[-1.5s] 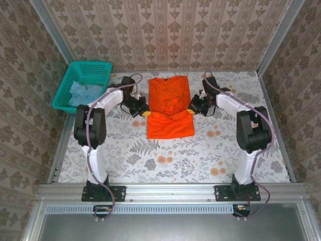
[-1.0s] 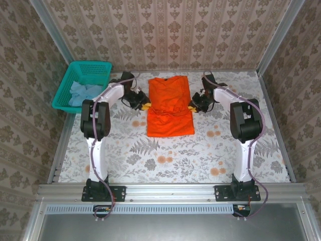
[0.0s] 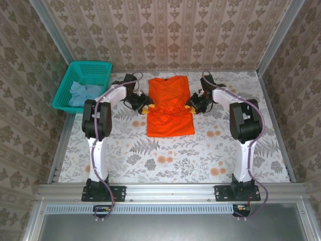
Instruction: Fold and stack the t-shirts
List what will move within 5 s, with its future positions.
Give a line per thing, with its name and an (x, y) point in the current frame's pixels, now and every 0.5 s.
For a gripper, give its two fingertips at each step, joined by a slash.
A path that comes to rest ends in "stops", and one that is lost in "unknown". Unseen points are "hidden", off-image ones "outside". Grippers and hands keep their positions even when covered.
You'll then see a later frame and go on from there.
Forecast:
robot's left gripper: (149, 112)/(153, 107) (152, 107)/(152, 107) (147, 109)/(152, 104) (150, 112)/(155, 109) (149, 111)/(155, 107) (149, 112)/(156, 110) (153, 112)/(153, 112) (149, 106)/(150, 105) (144, 103)/(149, 98) (162, 133)/(166, 132) (155, 142)/(159, 141)
robot's right gripper: (186, 107)/(190, 111) (190, 111)/(190, 111) (191, 106)/(191, 106) (191, 107)/(191, 107) (192, 108)/(192, 108) (192, 108)/(192, 108) (191, 108)/(192, 108) (194, 107)/(195, 109) (197, 97)/(202, 103) (189, 127)/(191, 129) (191, 138)/(194, 140)

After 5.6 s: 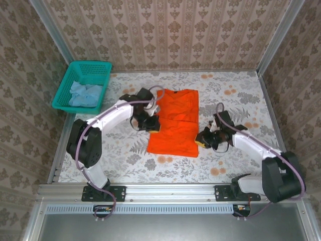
orange t-shirt: (176, 124) (176, 122) (176, 121) (175, 121) (175, 121) (175, 121) (175, 121) (176, 120) (174, 133) (171, 137) (170, 130)
robot's left gripper: (157, 132)/(158, 132) (167, 126)/(167, 126) (160, 122)/(166, 121) (141, 123)/(150, 120) (144, 149)/(150, 145) (146, 152)/(151, 149) (148, 150)/(151, 149) (149, 148)/(149, 148) (148, 158)/(148, 158) (144, 161)/(144, 161) (149, 136)/(149, 136)
robot's right gripper: (195, 142)/(197, 143) (188, 126)/(189, 127) (187, 121)/(191, 125) (193, 132)/(199, 138) (193, 154)/(199, 158) (191, 151)/(196, 154) (193, 152)/(196, 154) (194, 153)/(194, 153) (196, 164)/(196, 164) (194, 165)/(194, 165) (192, 146)/(193, 146)

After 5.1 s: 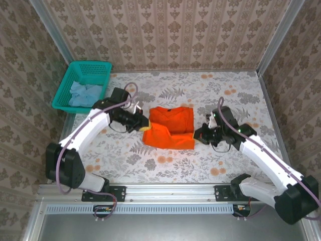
orange t-shirt: (170, 129) (170, 126) (170, 124) (170, 124) (167, 132) (166, 135) (166, 135) (169, 133) (171, 132) stops
robot's left gripper: (150, 128)/(150, 128) (151, 103)/(153, 100) (144, 93)/(149, 88) (158, 125)/(163, 123) (155, 142)/(159, 141) (143, 119)/(152, 117) (141, 121)/(148, 118) (146, 121)/(146, 121) (144, 117)/(151, 114) (145, 113)/(157, 111) (145, 122)/(160, 122)
robot's right gripper: (193, 138)/(193, 138) (188, 102)/(191, 105) (197, 96)/(202, 100) (179, 128)/(181, 129) (186, 142)/(187, 143) (194, 122)/(201, 126) (180, 113)/(186, 115) (185, 117)/(185, 117) (189, 117)/(194, 120) (194, 120)/(203, 126) (190, 132)/(194, 133)

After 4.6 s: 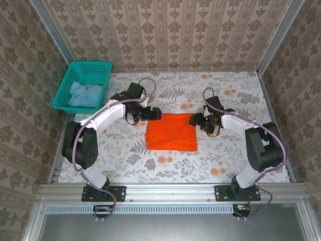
orange t-shirt: (172, 132) (173, 132) (189, 115) (218, 94) (232, 87) (236, 87) stops
robot's left gripper: (146, 119)/(159, 118) (142, 121)/(158, 121) (137, 121)/(153, 120) (131, 123)/(148, 123) (130, 120)/(148, 120) (129, 120)/(147, 119) (131, 121)/(148, 120) (132, 115)/(150, 114) (100, 93)/(121, 88) (77, 112)/(97, 106) (84, 133)/(102, 129)
robot's right gripper: (191, 124)/(200, 129) (190, 131)/(192, 131) (206, 106)/(206, 106) (235, 91)/(235, 91) (249, 82)/(249, 82) (253, 86)/(253, 86) (253, 82)/(262, 85) (250, 74)/(263, 78) (230, 62)/(248, 64) (230, 108)/(248, 112) (226, 117)/(244, 122)

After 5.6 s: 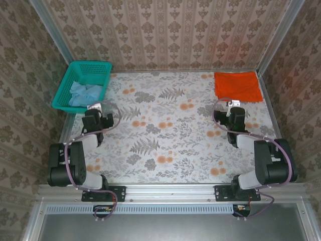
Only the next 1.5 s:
robot's left gripper: (90, 118)/(107, 116) (98, 116)/(115, 116) stops

